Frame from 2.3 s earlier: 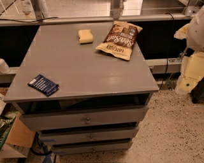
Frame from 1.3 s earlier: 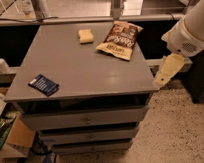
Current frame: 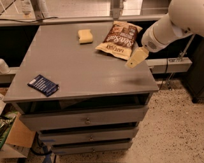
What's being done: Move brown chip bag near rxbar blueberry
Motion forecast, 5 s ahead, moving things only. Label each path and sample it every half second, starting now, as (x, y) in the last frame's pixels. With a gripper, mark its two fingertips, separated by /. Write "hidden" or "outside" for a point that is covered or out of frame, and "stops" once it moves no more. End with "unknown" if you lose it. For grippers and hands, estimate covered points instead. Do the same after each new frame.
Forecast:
brown chip bag: (120, 40) (120, 40) (120, 40) (120, 40) (120, 39) (119, 37) (119, 32) stops
robot gripper with yellow fingers: (127, 66)/(143, 37) (124, 63)/(141, 36) (121, 60)/(139, 36) (116, 56)/(134, 34) (113, 54)/(130, 34) (113, 51)/(129, 32) (121, 43)/(131, 28) (122, 40)/(132, 27) (122, 42)/(133, 27) (122, 40)/(133, 27) (118, 41)/(132, 26)

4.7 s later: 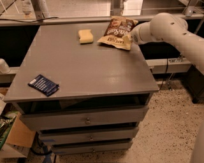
brown chip bag: (119, 32) (119, 32) (119, 32) (119, 32) (119, 32) (117, 32) (116, 30) (117, 30) (122, 29) (126, 27) (125, 28)
robot gripper with yellow fingers: (122, 39)/(133, 27) (117, 42)/(132, 26) (113, 44)/(130, 26) (110, 46)/(127, 27) (110, 47)/(126, 28) (110, 46)/(123, 31) (112, 45)/(120, 35) (114, 43)/(121, 34) (119, 39)/(126, 32) (124, 37)/(131, 30) (124, 38)/(130, 30)

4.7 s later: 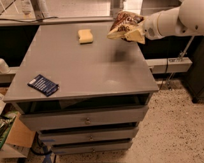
brown chip bag: (127, 27) (124, 28) (118, 36) (111, 48) (98, 59) (87, 68) (79, 73) (75, 74) (73, 74) stops
robot gripper with yellow fingers: (126, 37)/(132, 29) (122, 38)/(129, 31) (119, 47)/(125, 38) (114, 59)/(121, 46) (108, 70)/(113, 54) (101, 79)/(103, 62) (95, 85)/(96, 67) (90, 88)/(90, 70) (87, 89)/(87, 69) (88, 93)/(84, 64) (96, 101)/(87, 55)

